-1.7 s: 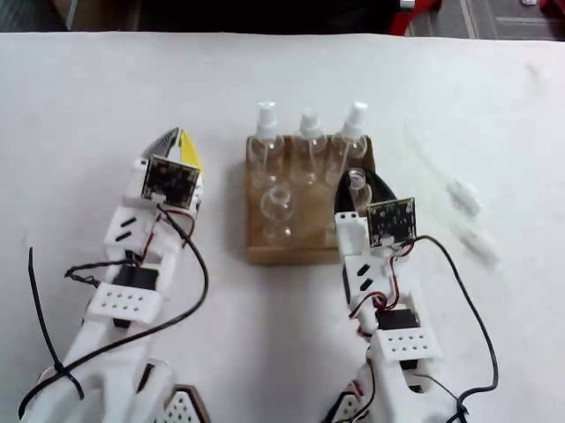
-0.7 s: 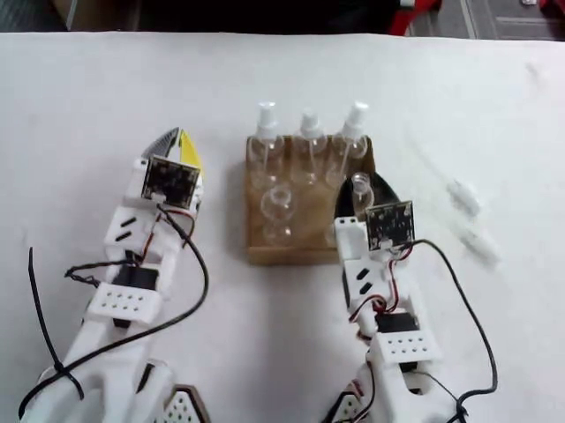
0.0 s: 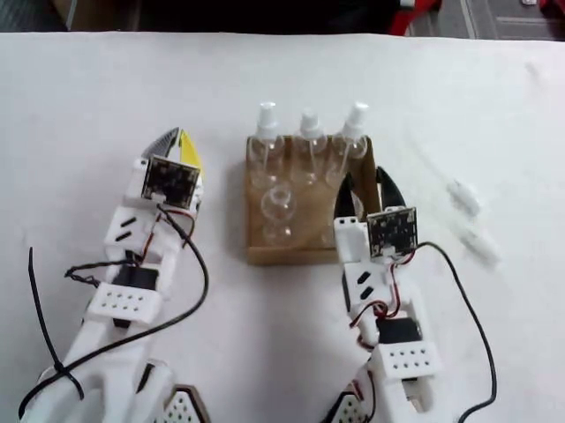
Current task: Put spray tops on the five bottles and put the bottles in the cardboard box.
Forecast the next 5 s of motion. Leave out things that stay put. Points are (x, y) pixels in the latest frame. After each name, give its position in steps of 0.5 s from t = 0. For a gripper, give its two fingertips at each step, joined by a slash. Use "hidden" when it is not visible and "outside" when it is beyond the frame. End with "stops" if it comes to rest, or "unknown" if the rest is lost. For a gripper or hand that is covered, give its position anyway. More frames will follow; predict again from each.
right gripper: (349, 173)/(379, 167) (380, 169)/(409, 167) (411, 165)/(440, 168) (437, 177)/(461, 186) (437, 177)/(461, 186) (437, 177)/(461, 186) (437, 177)/(461, 186) (433, 183)/(457, 191) (430, 188)/(454, 195) (426, 194)/(450, 200) (435, 206)/(458, 213)

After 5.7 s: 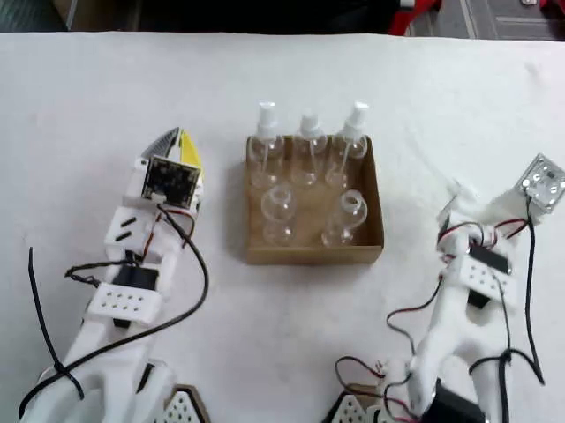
white spray top with tube: (456, 189) (456, 189) (456, 189) (456, 189) (458, 190) (463, 190) (469, 191) (475, 194) (484, 173) (496, 138) (508, 102)
right gripper: (447, 222)/(468, 231) (456, 197)/(477, 207) (462, 183)/(484, 193) (461, 180)/(483, 190) (455, 184)/(478, 191) (467, 185)/(488, 194) (477, 187)/(494, 198) (481, 188)/(494, 200) (490, 164)/(504, 175) (504, 123)/(520, 133) (518, 81)/(537, 91)

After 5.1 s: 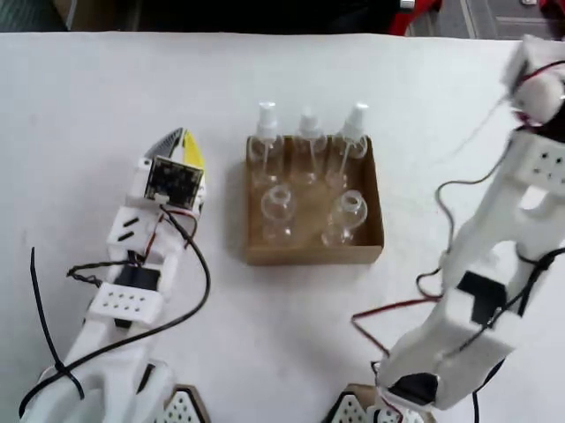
white spray top with tube: (510, 95) (421, 101) (332, 108) (303, 157) (280, 109) (278, 113) (274, 131) hidden hidden hidden (282, 182)
left gripper: (182, 128)/(186, 129) (170, 126)/(175, 126) (159, 123)/(163, 124) stops
right gripper: (521, 73)/(540, 83) (420, 71)/(444, 69) (319, 69)/(347, 56) (282, 126)/(306, 109) (254, 78)/(276, 63) (257, 83)/(277, 68) (254, 105)/(273, 90) (254, 126)/(273, 113) (258, 141)/(276, 130) (262, 151)/(280, 141) (266, 161)/(284, 152)

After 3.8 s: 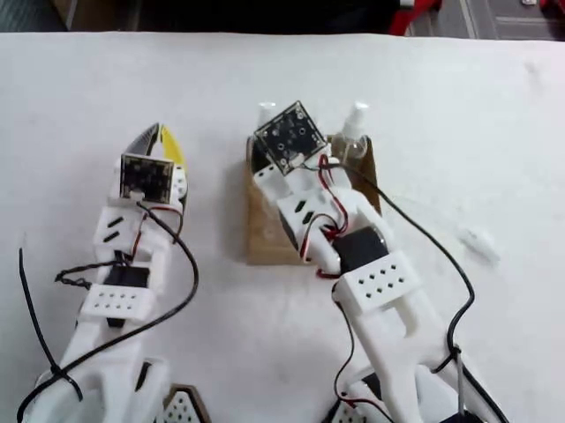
right gripper: (256, 137)/(275, 125) (260, 147)/(279, 136) (264, 157)/(283, 147) (268, 165)/(287, 156) (268, 165)/(295, 150) (268, 166)/(299, 148) (266, 167)/(297, 149) (262, 169)/(295, 151) (259, 170)/(292, 152) (346, 163)/(380, 159) (433, 157)/(469, 167)

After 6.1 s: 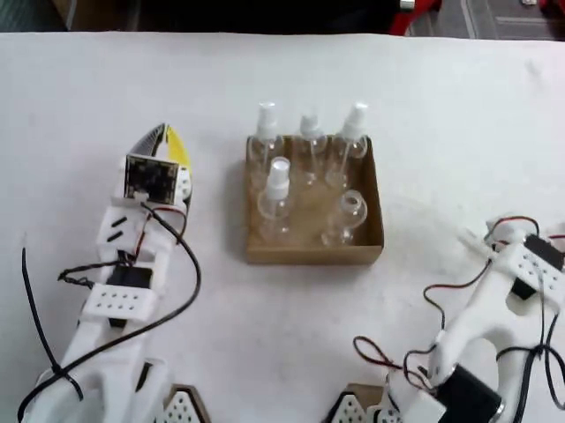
white spray top with tube: (470, 239) (470, 239) (472, 239) (476, 240) (490, 230) (530, 171) (499, 113) (446, 177) (427, 142) (391, 109) (389, 109)
right gripper: (488, 244)/(509, 263) (487, 233)/(507, 252) (487, 230)/(504, 248) (488, 233)/(501, 248) (499, 224)/(510, 237) (532, 159)/(550, 170) (487, 92)/(518, 98) (428, 155)/(462, 150) (409, 120)/(442, 115) (379, 88)/(408, 84) (391, 78)/(414, 87)

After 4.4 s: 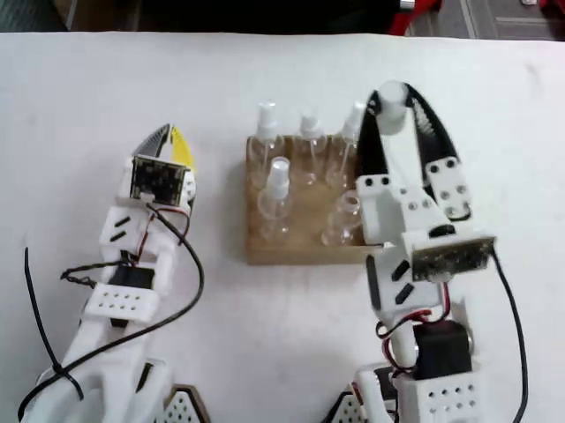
white spray top with tube: (392, 109) (389, 108) (387, 117) (384, 129) (378, 145) (357, 165) (357, 167) (343, 182) (347, 182) (353, 192) (356, 206)
right gripper: (375, 91)/(406, 84) (392, 76)/(415, 85) (388, 88)/(411, 97) (383, 102)/(405, 110) (376, 120)/(397, 125) (347, 140)/(367, 138) (347, 145)/(367, 142) (328, 161)/(349, 158) (334, 160)/(354, 157) (340, 161)/(361, 157) (343, 163)/(369, 159)

